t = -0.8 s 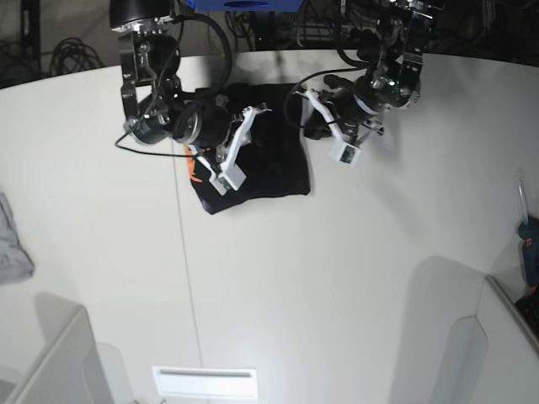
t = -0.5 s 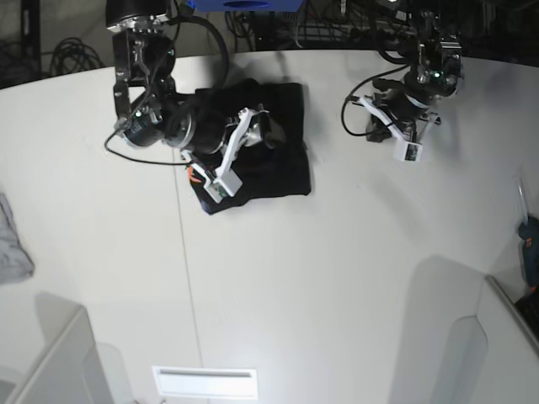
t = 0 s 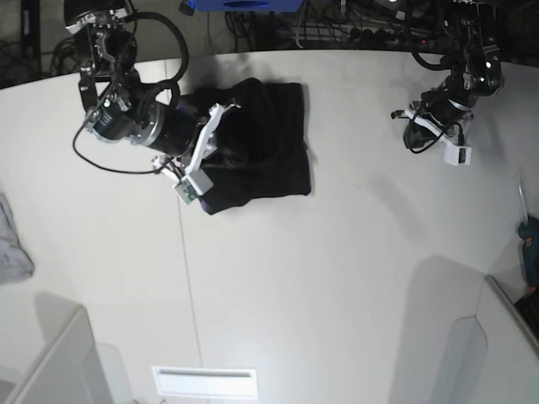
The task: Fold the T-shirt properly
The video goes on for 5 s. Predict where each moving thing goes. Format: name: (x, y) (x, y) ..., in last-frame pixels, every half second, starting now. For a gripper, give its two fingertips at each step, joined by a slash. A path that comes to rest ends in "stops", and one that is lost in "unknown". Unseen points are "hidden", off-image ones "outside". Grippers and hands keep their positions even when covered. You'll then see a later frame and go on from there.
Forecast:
black T-shirt with orange print: (251, 144) (251, 144) (251, 143) (251, 142) (250, 142) (246, 145) (243, 148) (247, 143) (252, 136) (250, 134) (240, 135)
robot's left gripper: (407, 148)/(407, 148) (408, 145)/(408, 145) (408, 145)/(408, 145) (383, 148)/(383, 148) (331, 159)/(301, 149) (293, 148)/(267, 141) (276, 152)/(273, 150) (298, 163)/(295, 159) (283, 161)/(282, 155) (253, 160)/(255, 155) (244, 159)/(245, 154)
robot's right gripper: (242, 168)/(242, 168) (215, 169)/(215, 169) (292, 175)/(292, 175) (217, 188)/(217, 188) (192, 176)/(192, 176) (166, 178)/(166, 178) (130, 175)/(130, 175) (136, 155)/(135, 155) (139, 135)/(139, 135) (142, 109)/(142, 109) (141, 100)/(141, 100)

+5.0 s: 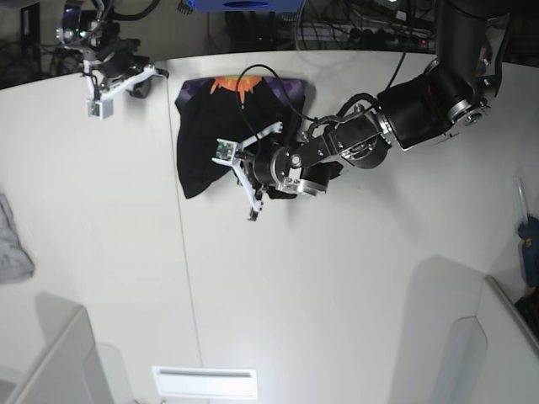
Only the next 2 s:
robot's left gripper: (244, 159)/(245, 154) (233, 217)/(247, 176) (273, 248)/(263, 225) (364, 93)/(364, 93) outside
robot's right gripper: (142, 100)/(141, 100) (142, 104)/(142, 104) (109, 111)/(109, 111) (104, 52)/(103, 52) outside

